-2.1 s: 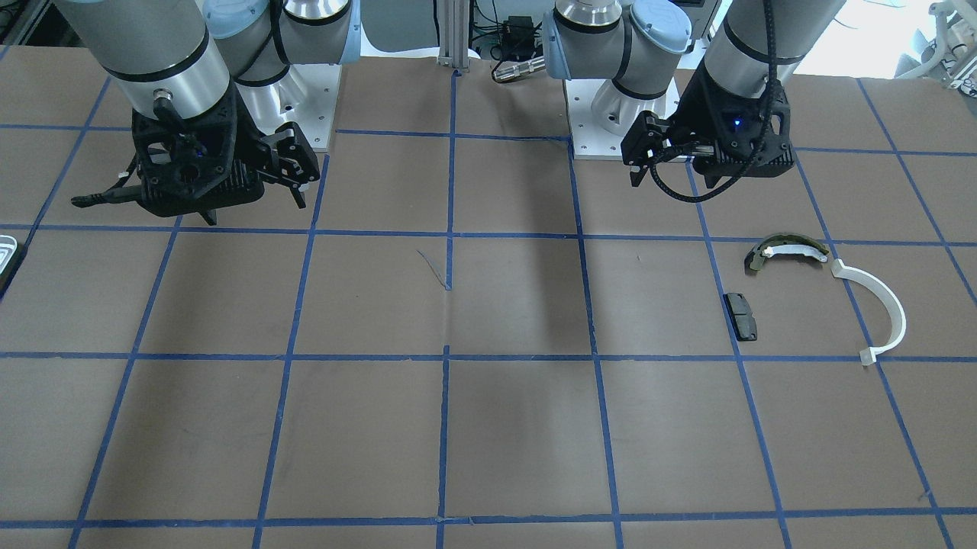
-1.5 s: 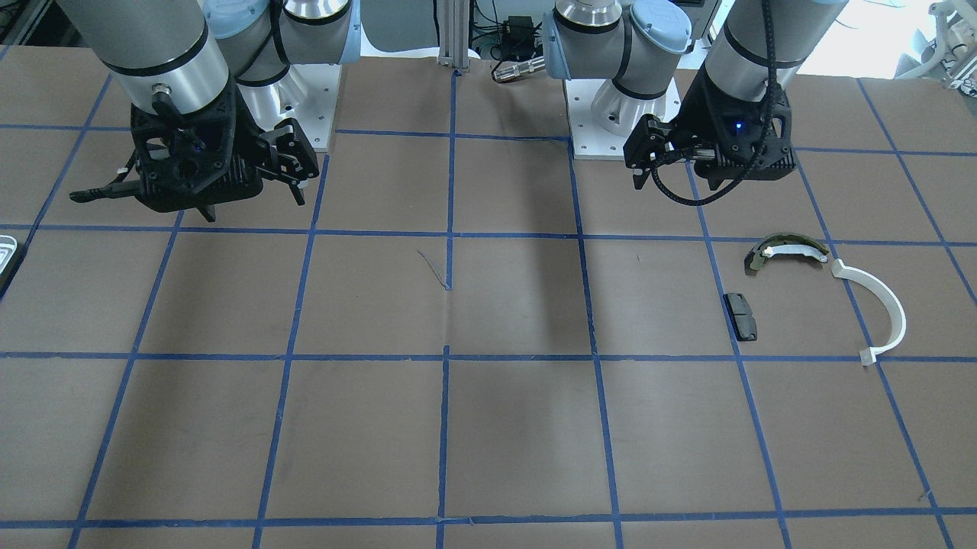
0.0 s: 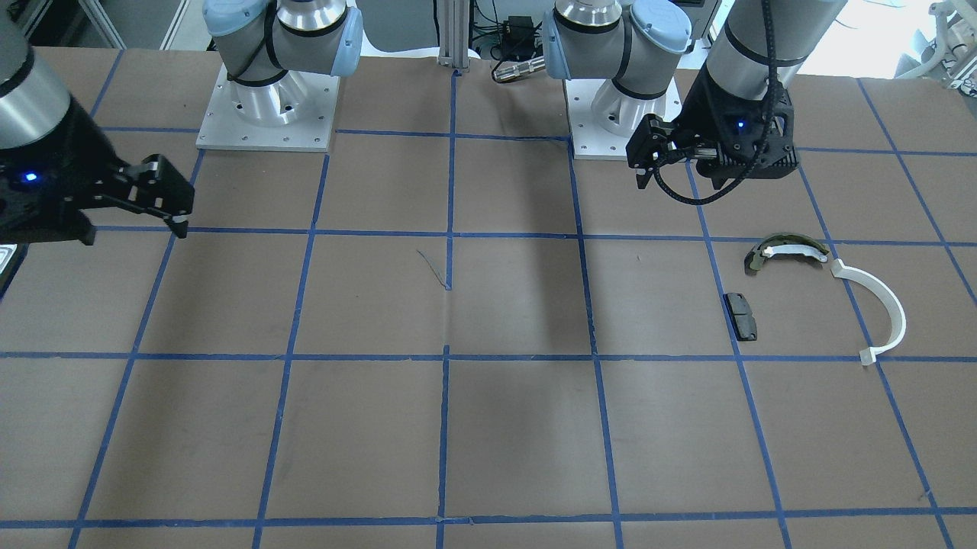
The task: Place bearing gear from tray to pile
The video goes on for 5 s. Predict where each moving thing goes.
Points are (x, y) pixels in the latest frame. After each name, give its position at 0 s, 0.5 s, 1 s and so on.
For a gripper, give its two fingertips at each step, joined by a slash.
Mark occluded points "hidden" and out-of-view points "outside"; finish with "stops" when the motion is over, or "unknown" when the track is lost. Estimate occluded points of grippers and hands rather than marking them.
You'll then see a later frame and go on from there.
robot's right gripper: (182, 230)/(97, 236) (27, 261)/outside outside outside outside outside outside outside outside (224, 329)/(214, 329) (425, 313)/(416, 312)

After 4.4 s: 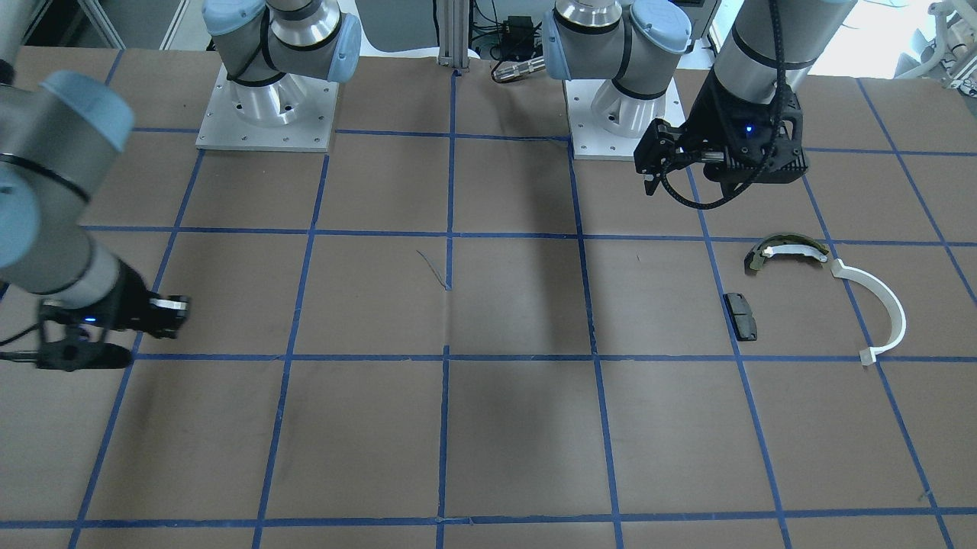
robot's left gripper: (719, 193)/(650, 191) (719, 192)/(650, 191) (714, 195)/(645, 193) (713, 206)/(646, 205) (678, 244)/(614, 243) (592, 285)/(532, 283) (539, 316)/(483, 314) (513, 326)/(461, 323) (501, 328)/(467, 325) (502, 326)/(471, 324) (495, 322)/(481, 321)
robot's right gripper: (166, 328)/(156, 328) (392, 314)/(383, 314) (468, 309)/(458, 309) (452, 321)/(399, 321) (236, 319)/(174, 323) (4, 274)/outside outside outside outside outside outside

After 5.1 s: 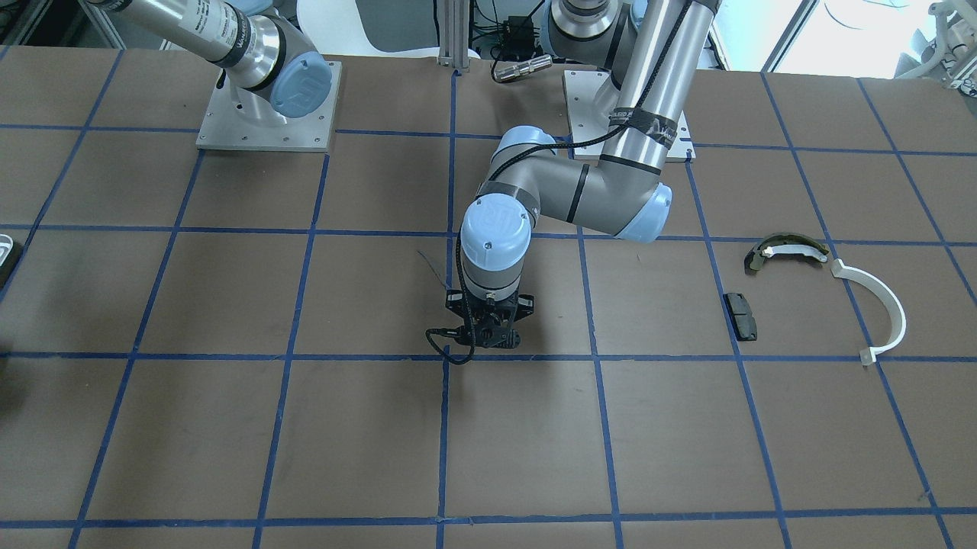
robot's left gripper: (495, 323)/(482, 322) (531, 337)/(517, 336) (668, 348)/(653, 346) (786, 337)/(771, 335) (833, 323)/(819, 320) (815, 319)/(802, 316) (796, 312)/(783, 309) (792, 311)/(778, 307) (804, 320)/(761, 308) (754, 336)/(700, 326) (666, 328)/(609, 318)
robot's right gripper: outside outside outside (179, 328)/(162, 327) (390, 314)/(376, 309) (480, 296)/(466, 291) (482, 322)/(437, 311) (370, 338)/(306, 330) (274, 319)/(194, 312) (250, 275)/(165, 266) (253, 280)/(172, 272)

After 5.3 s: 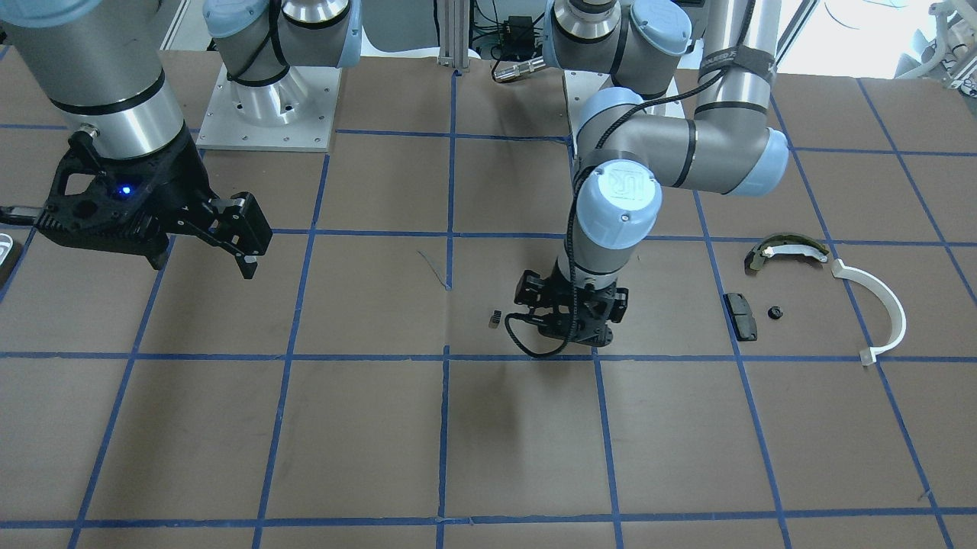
small black bearing gear: (495, 319) hidden hidden hidden hidden hidden hidden hidden hidden (783, 317) (783, 319)
robot's left gripper: (589, 324)/(534, 313) (530, 321)/(477, 307) (519, 325)/(471, 312) (505, 319)/(486, 314) (514, 322)/(506, 320) (639, 336)/(630, 335) (786, 323)/(778, 321) (812, 306)/(805, 305) (795, 311)/(789, 310) (793, 312)/(784, 310) (821, 307)/(787, 301)
robot's right gripper: (248, 271)/(166, 262) (256, 273)/(176, 265) (255, 267)/(172, 259) (259, 271)/(177, 263) (264, 271)/(185, 264) (258, 256)/(176, 248) (257, 250)/(176, 243) (257, 248)/(176, 241) (265, 246)/(184, 239) (272, 245)/(191, 238) (273, 245)/(192, 239)

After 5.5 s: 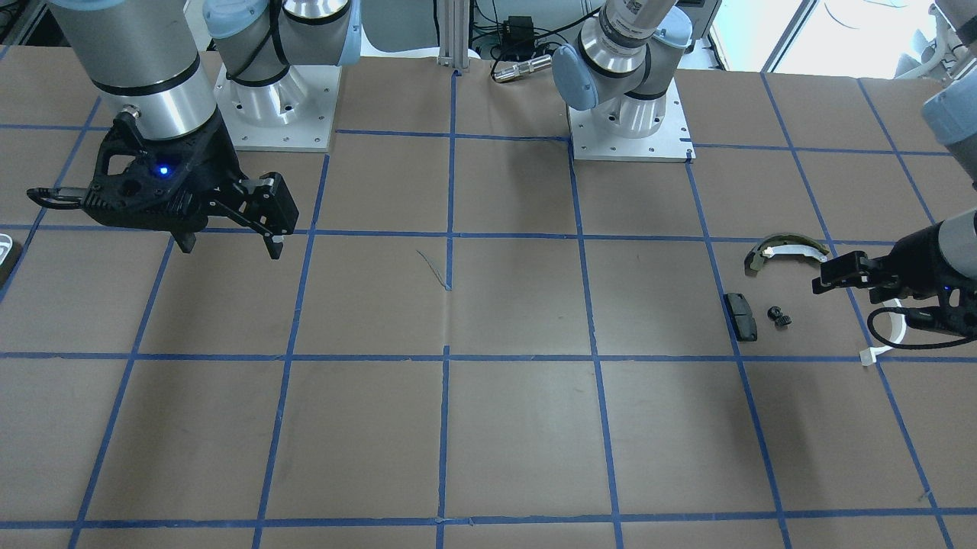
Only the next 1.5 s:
robot's left gripper: (865, 297)/(813, 288) (794, 264)/(728, 253) (684, 225)/(616, 214) (673, 213)/(605, 202)

